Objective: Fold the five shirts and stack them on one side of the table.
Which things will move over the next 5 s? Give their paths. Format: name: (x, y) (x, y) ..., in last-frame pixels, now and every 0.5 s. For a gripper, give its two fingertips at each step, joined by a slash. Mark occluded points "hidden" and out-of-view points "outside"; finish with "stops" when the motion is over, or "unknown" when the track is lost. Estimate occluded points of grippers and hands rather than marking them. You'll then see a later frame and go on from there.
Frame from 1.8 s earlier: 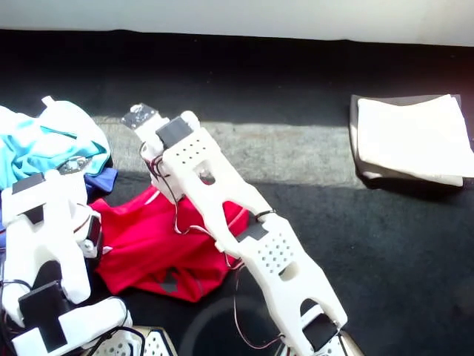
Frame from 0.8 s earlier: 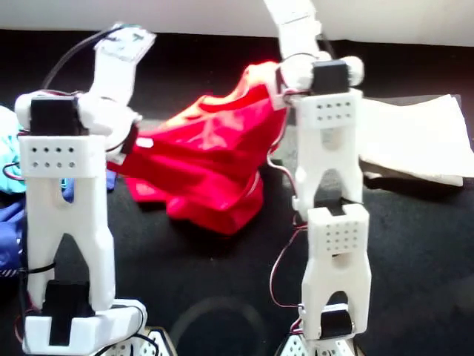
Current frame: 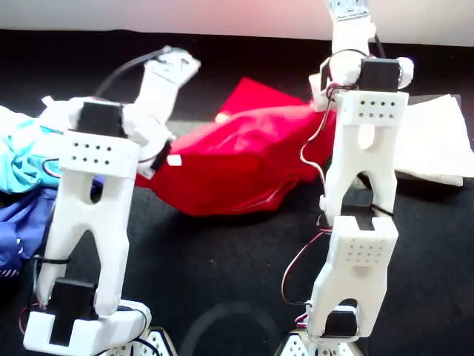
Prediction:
red T-shirt: (240, 154) (244, 157) (247, 160) (249, 161) (249, 161) (246, 162) (237, 165) (228, 167) (225, 168) stops
left gripper: (136, 177)/(141, 179) (135, 189)/(149, 195) (134, 202)/(157, 212) (134, 210)/(154, 219) (134, 215)/(144, 219) (128, 218)/(133, 220) (114, 218)/(118, 220) (99, 219)/(104, 220) (93, 218)/(97, 220) stops
right gripper: (330, 93)/(335, 93) (325, 134)/(330, 134) (320, 176)/(325, 176) (317, 194)/(322, 194) (316, 196)/(321, 196) (311, 187)/(319, 186) (303, 160)/(315, 159) (294, 134)/(312, 132) (289, 119)/(310, 117) (294, 140)/(314, 138) (277, 157)/(293, 154)

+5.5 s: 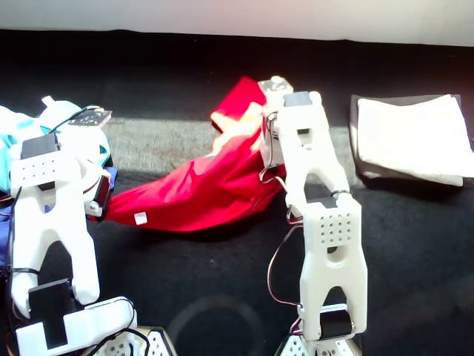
red T-shirt: (221, 169) (231, 161) (241, 152) (244, 141) (253, 154) (261, 166) stops
left gripper: (90, 217)/(95, 218) (104, 200)/(109, 202) (114, 159)/(118, 162) (113, 112)/(118, 113) (126, 167)/(136, 170) (139, 222)/(153, 226) (144, 229)/(171, 237) (149, 233)/(171, 240) (152, 231)/(167, 235) (160, 230)/(167, 232) (155, 205)/(159, 207)
right gripper: (278, 161)/(282, 160) (311, 130)/(315, 129) (365, 89)/(370, 90) (407, 54)/(416, 57) (384, 98)/(391, 100) (361, 142)/(367, 142) (361, 142)/(367, 142) (362, 142)/(367, 142) (363, 141)/(368, 142) (363, 140)/(369, 140) (368, 136)/(374, 137)

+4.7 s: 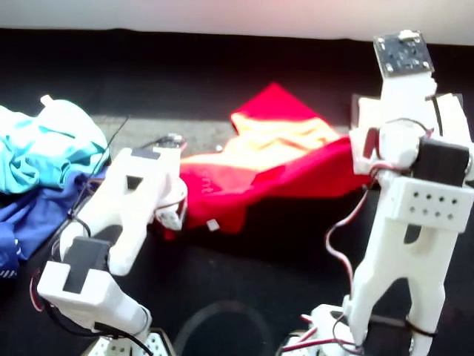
red T-shirt: (262, 164) (261, 163) (260, 157) (266, 142) (279, 154) (288, 171) (278, 212) (259, 198) (238, 170) (234, 171) (234, 175)
left gripper: (163, 229)/(167, 231) (149, 189)/(154, 191) (123, 149)/(130, 151) (65, 118)/(74, 119) (68, 123)/(77, 123) (67, 132)/(77, 132) (53, 159)/(65, 161) (74, 133)/(84, 134) (104, 94)/(110, 95) (120, 106)/(124, 107) (125, 122)/(129, 123)
right gripper: (364, 139)/(369, 139) (371, 135)/(378, 135) (391, 120)/(399, 121) (446, 77)/(459, 79) (462, 79)/(467, 82) (473, 85)/(473, 88) (473, 108)/(473, 112) (419, 80)/(421, 83) (349, 40)/(355, 40) (316, 66)/(321, 65) (302, 90)/(320, 87)

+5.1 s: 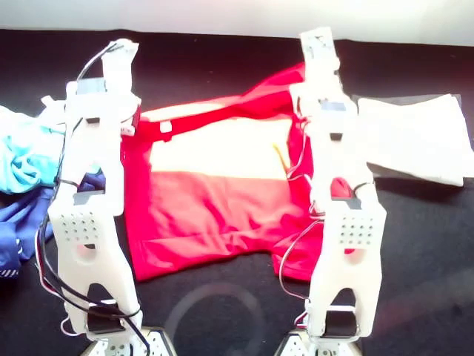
red T-shirt: (234, 175) (235, 186) (240, 197) (241, 199) (241, 201) (244, 206) (244, 206) (244, 208) (246, 211) (249, 213) (249, 214)
left gripper: (125, 125)/(130, 125) (123, 141)/(127, 142) (116, 169)/(121, 170) (114, 172)/(119, 173) (114, 171)/(119, 172) (117, 176)/(121, 176) (119, 201)/(124, 202) (122, 224)/(127, 226) (129, 247)/(133, 249) (136, 263)/(140, 265) (136, 261)/(152, 267)
right gripper: (300, 93)/(321, 90) (313, 108)/(321, 107) (321, 133)/(326, 132) (310, 135)/(329, 133) (312, 161)/(325, 158) (334, 173)/(339, 172) (336, 190)/(340, 189) (335, 214)/(339, 213) (340, 235)/(344, 235) (347, 248)/(351, 247) (341, 257)/(355, 254)

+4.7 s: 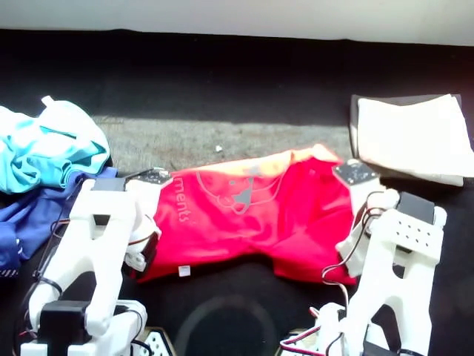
red T-shirt: (249, 214) (249, 214) (248, 214) (248, 214) (243, 194) (241, 178) stops
left gripper: (138, 267)/(142, 268) (134, 257)/(159, 266) (137, 231)/(159, 238) (141, 205)/(159, 210) (146, 171)/(160, 174) (145, 148)/(159, 151) (131, 148)/(148, 151) (136, 192)/(151, 195) (137, 197)/(147, 199) (137, 202)/(142, 202) (137, 202)/(141, 203)
right gripper: (347, 256)/(351, 255) (337, 258)/(358, 254) (327, 221)/(347, 218) (317, 185)/(335, 182) (312, 163)/(330, 161) (314, 148)/(332, 146) (321, 138)/(341, 135) (306, 156)/(325, 150) (294, 184)/(314, 177) (282, 212)/(302, 204) (279, 223)/(300, 215)

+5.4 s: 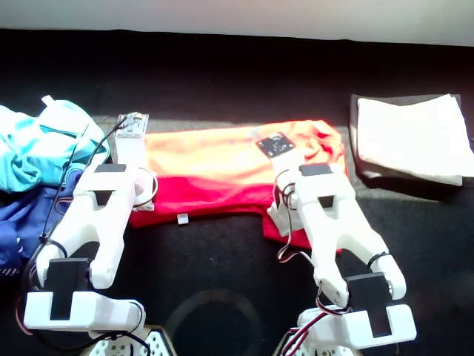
red T-shirt: (241, 178) (241, 178) (241, 178) (241, 178) (241, 178) (242, 178) (242, 179) (240, 175) (236, 167) stops
right gripper: (278, 228)/(300, 220) (278, 222)/(301, 213) (280, 224)/(303, 216) (276, 236)/(298, 224) (275, 244)/(294, 230) (288, 247)/(304, 236) (299, 241)/(306, 235) (306, 202)/(310, 199) (303, 151)/(307, 149) (304, 119)/(321, 117) (295, 148)/(316, 142)

